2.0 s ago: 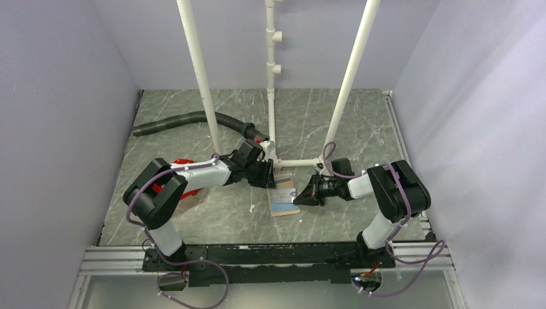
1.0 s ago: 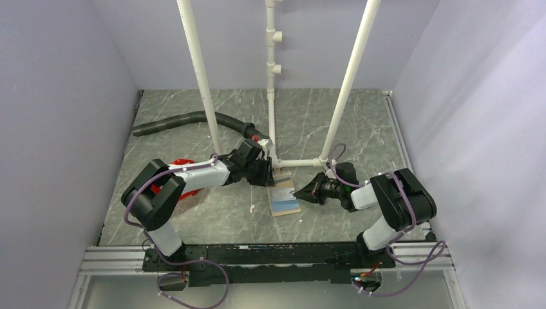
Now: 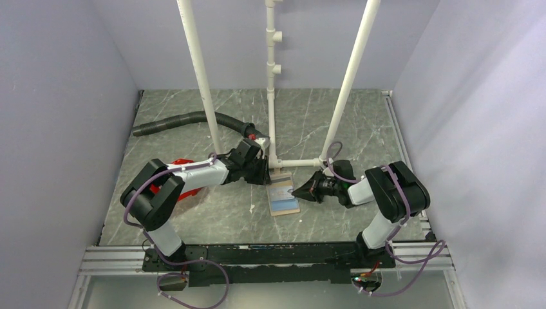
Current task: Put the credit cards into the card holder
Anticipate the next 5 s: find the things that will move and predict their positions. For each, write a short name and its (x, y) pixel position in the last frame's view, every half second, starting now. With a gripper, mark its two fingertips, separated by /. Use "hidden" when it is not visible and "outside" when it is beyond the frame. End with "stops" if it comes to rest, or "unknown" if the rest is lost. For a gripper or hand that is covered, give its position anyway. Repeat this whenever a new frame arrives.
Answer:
tan card holder with blue pockets: (282, 194) (284, 193) (286, 194) (287, 194) (287, 194) (285, 193) (285, 192) (282, 191) (279, 190) (274, 191) (271, 191)
silver printed credit card: (282, 193) (283, 190) (285, 190) (285, 189) (284, 187) (281, 185) (281, 184) hidden (276, 182) stops
robot's left gripper: (266, 182)/(271, 182) (266, 182)/(272, 182) (268, 183)/(273, 184) (279, 202)/(279, 202) (277, 210)/(277, 210) (275, 210)/(275, 210) (275, 210)/(275, 210) (274, 209)/(274, 209) (258, 198)/(267, 199) (201, 189)/(220, 177) (173, 176)/(192, 160)
robot's right gripper: (293, 193)/(293, 193) (294, 189)/(295, 191) (294, 192)/(300, 193) (291, 204)/(293, 204) (290, 198)/(291, 197) (287, 190)/(288, 190) (284, 191)/(286, 191) (272, 189)/(275, 188) (286, 188)/(295, 186) (279, 208)/(286, 205) (289, 193)/(297, 191)

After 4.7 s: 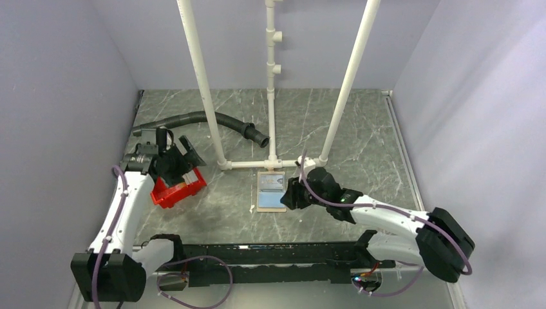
gold credit card: hidden hidden hidden hidden hidden hidden hidden (194, 175) (185, 178) (171, 185) (171, 185)
robot's left gripper: (186, 179)/(205, 164) (172, 179)/(190, 164) (181, 179)/(197, 165) (184, 174)/(196, 163) (186, 172)/(194, 165) (182, 176)/(197, 163) (186, 178)/(201, 165) (190, 170)/(197, 164) (186, 175)/(199, 163) (181, 180)/(197, 165) (188, 172)/(197, 164)
robot's right gripper: (281, 200)/(289, 197) (291, 193)/(299, 191) stops

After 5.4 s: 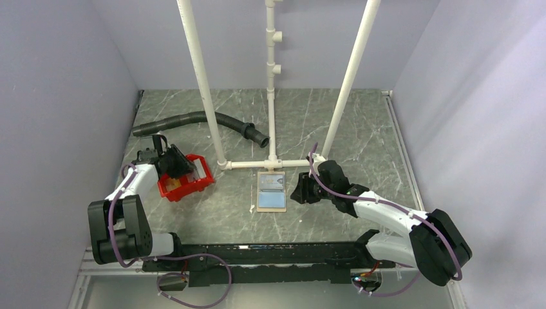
silver card with black stripe: (195, 172) (191, 172) (184, 173) (200, 166) (214, 157) (217, 142) (218, 141) (222, 145) (245, 162) (277, 179) (274, 181)
robot's left gripper: (191, 170)/(195, 166) (190, 170)/(190, 170) (182, 170)/(182, 170) (187, 154)/(187, 154) (208, 155)/(208, 155) (208, 141)/(208, 141) (209, 140)/(209, 140) (208, 140)/(209, 140) (214, 176)/(224, 170) (256, 210)/(259, 210) (273, 214)/(273, 214)
robot's right gripper: (291, 196)/(299, 194) (292, 196)/(298, 194) (291, 196)/(298, 194) (283, 188)/(291, 185) (240, 170)/(245, 169) (230, 147)/(231, 151) (226, 139)/(225, 141) (221, 142)/(221, 142) (262, 163)/(262, 163) (279, 179)/(279, 178) (277, 179)/(277, 179)

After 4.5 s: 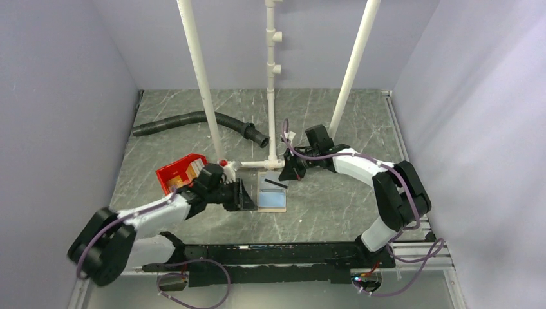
silver card with black stripe: (277, 179) (274, 181) (271, 183) (273, 185) (273, 185) (275, 185) (277, 187) (274, 188) stops
robot's left gripper: (253, 208)/(257, 207) (273, 214)/(274, 214) (266, 212)/(266, 212) (263, 212)/(266, 212) (267, 198)/(268, 198) (260, 207)/(260, 207) (260, 207)/(260, 207) (260, 207)/(260, 207) (260, 207)/(260, 207) (259, 208)/(259, 208) (256, 209)/(256, 209)
robot's right gripper: (279, 179)/(279, 178) (277, 178)/(277, 178) (274, 183)/(274, 183) (276, 185)/(276, 185) (276, 185)/(276, 185) (278, 185)/(279, 185) (280, 187)/(280, 187) (276, 187)/(276, 187) (271, 187)/(271, 187) (273, 192)/(273, 192) (274, 192)/(277, 189)

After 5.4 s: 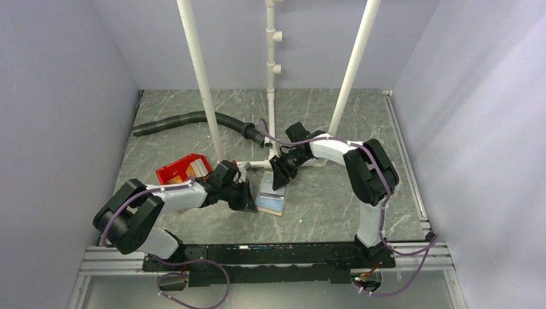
silver card with black stripe: (272, 191) (272, 196) (271, 199) (270, 201) stops
robot's left gripper: (256, 210)/(257, 210) (258, 210)/(258, 210) (258, 210)/(258, 210) (255, 208)/(259, 207) (250, 206)/(258, 203) (253, 208)/(261, 204) (255, 206)/(263, 202) (255, 200)/(263, 196) stops
robot's right gripper: (274, 189)/(276, 186) (276, 193)/(276, 192) (273, 197)/(274, 197) (274, 195)/(277, 191) (270, 196)/(271, 195) stops

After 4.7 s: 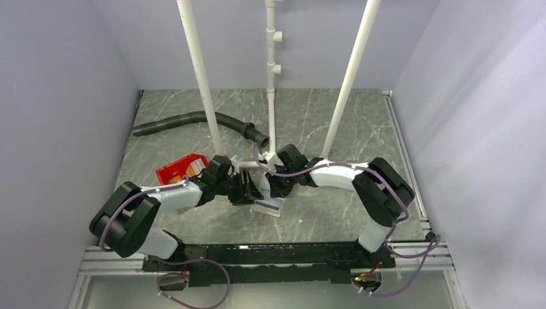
robot's left gripper: (254, 201)/(263, 197) (255, 200)/(264, 197) (255, 202)/(263, 198) (257, 203)/(265, 199) (258, 200)/(266, 195) (262, 193)/(269, 191) (263, 198)/(265, 197) stops
robot's right gripper: (271, 197)/(271, 197) (271, 197)/(271, 197) (271, 197)/(271, 197) (271, 197)/(271, 197) (270, 198)/(270, 197) (278, 201)/(285, 200) (277, 210)/(281, 212) stops

